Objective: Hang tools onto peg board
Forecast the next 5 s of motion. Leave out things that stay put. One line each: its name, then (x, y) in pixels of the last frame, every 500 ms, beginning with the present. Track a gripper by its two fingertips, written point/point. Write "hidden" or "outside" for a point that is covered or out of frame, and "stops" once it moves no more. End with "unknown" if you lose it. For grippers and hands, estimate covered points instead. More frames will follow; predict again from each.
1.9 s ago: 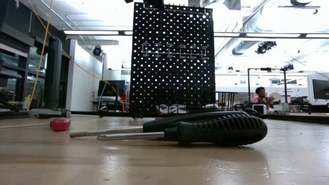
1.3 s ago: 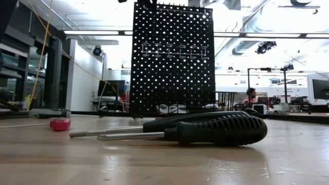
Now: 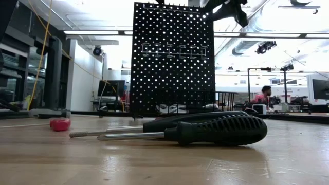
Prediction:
blue T-handle hex key: (162, 6) (160, 12) (159, 14) (158, 15) (157, 17) (158, 17) (158, 17) (158, 17) (158, 17) hidden hidden
robot's left gripper: (162, 3)/(162, 3) (160, 10)/(160, 10) (159, 12)/(159, 12) (158, 16)/(158, 16) (157, 18)/(159, 17) (154, 17)/(162, 16) (155, 6)/(166, 5) (154, 5)/(166, 3) (86, 22)/(77, 17) (92, 45)/(85, 33) (165, 56)/(157, 45)
robot's right gripper: (200, 21)/(204, 27) (201, 14)/(204, 20) (202, 11)/(205, 18) (202, 11)/(205, 18) (202, 11)/(205, 18) (203, 10)/(206, 16) (205, 7)/(208, 13) (205, 6)/(208, 13) outside outside outside

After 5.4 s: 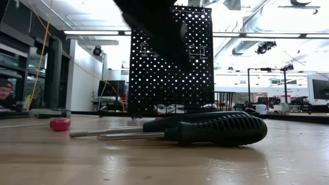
smooth black-handled screwdriver: (164, 125) (164, 125) (158, 124) (152, 123) (150, 122) (150, 122) hidden hidden hidden hidden hidden
ribbed black Phillips screwdriver: (190, 133) (190, 133) (193, 131) (196, 130) stops
red T-handle hex key: (56, 124) (56, 124) (56, 124) (56, 124) (56, 124) (56, 124) (52, 124) (45, 124) (41, 124) stops
robot's left gripper: (186, 74)/(178, 58) (172, 115)/(168, 114) (166, 124)/(166, 124) (160, 67)/(160, 67) (165, 98)/(164, 99) (166, 126)/(167, 131) (159, 96)/(160, 97) outside outside outside outside

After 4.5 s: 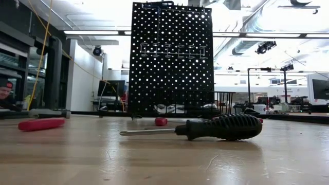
robot's left gripper: outside outside outside outside outside outside (139, 9)/outside stops

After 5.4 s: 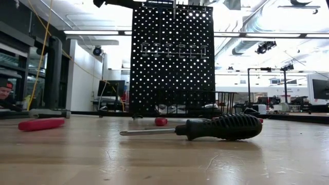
smooth black-handled screwdriver: (174, 2) (175, 2) (177, 3) (180, 3) stops
robot's left gripper: (139, 8)/outside (139, 8)/outside (139, 7)/outside (139, 7)/outside (139, 7)/outside (139, 7)/outside (139, 9)/outside (136, 13)/outside (91, 67)/(93, 62) (62, 99)/(66, 103) (56, 97)/(52, 103)
robot's right gripper: outside outside outside outside outside/(178, 1) outside/(180, 4) outside/(185, 3) outside outside outside outside

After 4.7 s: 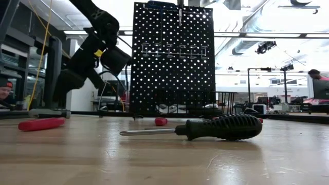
gray and black screwdriver: (52, 114) (52, 114) (53, 114) (52, 106) (39, 65) (31, 41) hidden hidden hidden hidden hidden
robot's left gripper: (56, 93)/(54, 98) (46, 100)/(40, 107) (44, 112)/(37, 118) (40, 114)/(39, 116) (16, 96)/(14, 94) (0, 1)/outside outside outside outside outside outside

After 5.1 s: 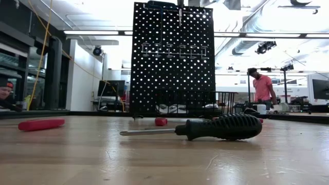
robot's left gripper: outside outside outside outside outside outside outside outside (126, 4)/outside (128, 2)/outside outside

